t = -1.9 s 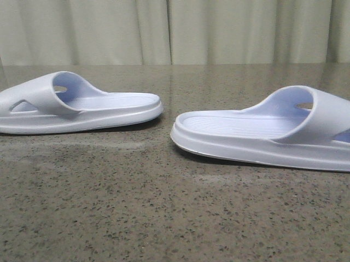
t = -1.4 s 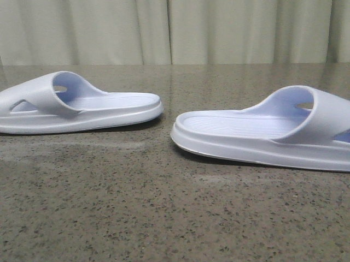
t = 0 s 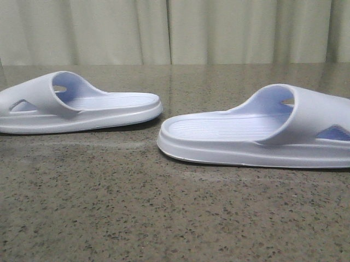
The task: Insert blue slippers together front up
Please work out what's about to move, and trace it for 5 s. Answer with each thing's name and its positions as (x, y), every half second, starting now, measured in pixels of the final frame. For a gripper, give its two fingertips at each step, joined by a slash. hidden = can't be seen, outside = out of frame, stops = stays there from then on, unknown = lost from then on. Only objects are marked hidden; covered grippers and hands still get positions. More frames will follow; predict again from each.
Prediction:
pale blue slipper: (75, 107) (75, 107) (76, 107) (78, 106) (70, 93) (73, 68) (86, 41) (90, 31) (87, 45) (72, 70) (71, 67)
pale blue slipper: (262, 132) (262, 132) (262, 132) (262, 132) (271, 108) (262, 58) (240, 11) (222, 9) (197, 27) (171, 54) (160, 69)
right gripper: outside outside outside outside outside outside outside outside (300, 19)/(311, 30) (259, 46)/(269, 56) (236, 73)/(245, 84)

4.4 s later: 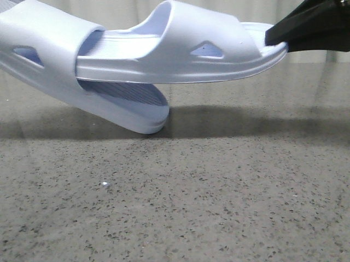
pale blue slipper: (72, 70) (70, 68) (75, 61) (81, 55) (85, 59) (74, 64) (75, 96) (78, 108) stops
pale blue slipper: (175, 50) (157, 70) (169, 65) (180, 60) (189, 68) (159, 73) (149, 86) (143, 83) (142, 82) (141, 81) (139, 80)
right gripper: (266, 39)/(275, 49) (234, 77)/(243, 87) (246, 58)/(254, 70) (259, 39)/(265, 53) (285, 25)/(291, 44) (321, 8)/(327, 25) (321, 12)/(327, 30) (324, 13)/(329, 30) (329, 0)/(333, 14) outside outside

